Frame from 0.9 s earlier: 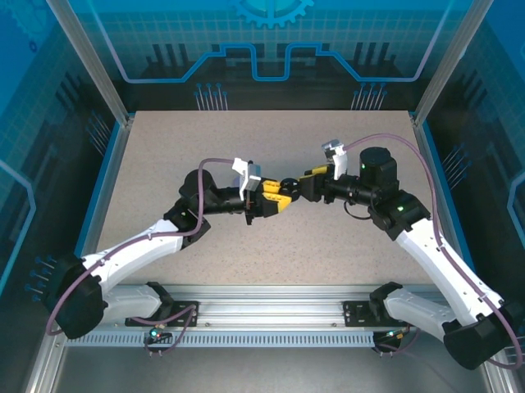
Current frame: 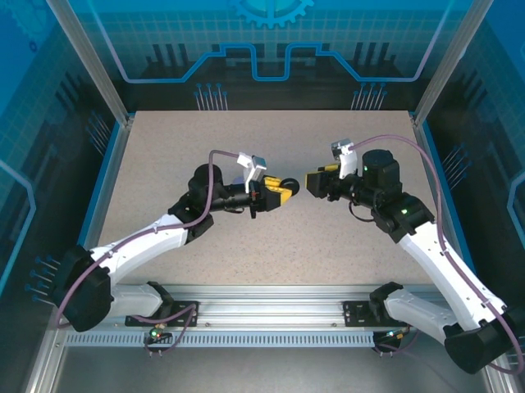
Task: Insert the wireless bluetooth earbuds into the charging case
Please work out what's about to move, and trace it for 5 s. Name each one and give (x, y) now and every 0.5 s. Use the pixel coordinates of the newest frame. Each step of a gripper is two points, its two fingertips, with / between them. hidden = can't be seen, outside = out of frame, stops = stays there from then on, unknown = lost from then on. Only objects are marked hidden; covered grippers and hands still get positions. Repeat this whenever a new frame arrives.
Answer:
black round charging case: (289, 188) (282, 182) (279, 186) (280, 196) (279, 200) stops
robot's left gripper: (288, 188)/(290, 192) (281, 181)/(284, 183) (275, 191)/(279, 190) (278, 201)/(282, 199) (278, 203)/(282, 202) (271, 203)/(286, 198) (243, 187)/(265, 186) (193, 185)/(221, 185) (172, 184)/(201, 183) stops
robot's right gripper: (307, 175)/(319, 171) (313, 184)/(328, 182) (311, 192)/(326, 190) (307, 199)/(322, 197) (307, 199)/(321, 197) (307, 200)/(322, 198) (326, 189)/(342, 187) (349, 185)/(369, 184) (352, 185)/(372, 184) (350, 185)/(370, 183) (345, 183)/(366, 181)

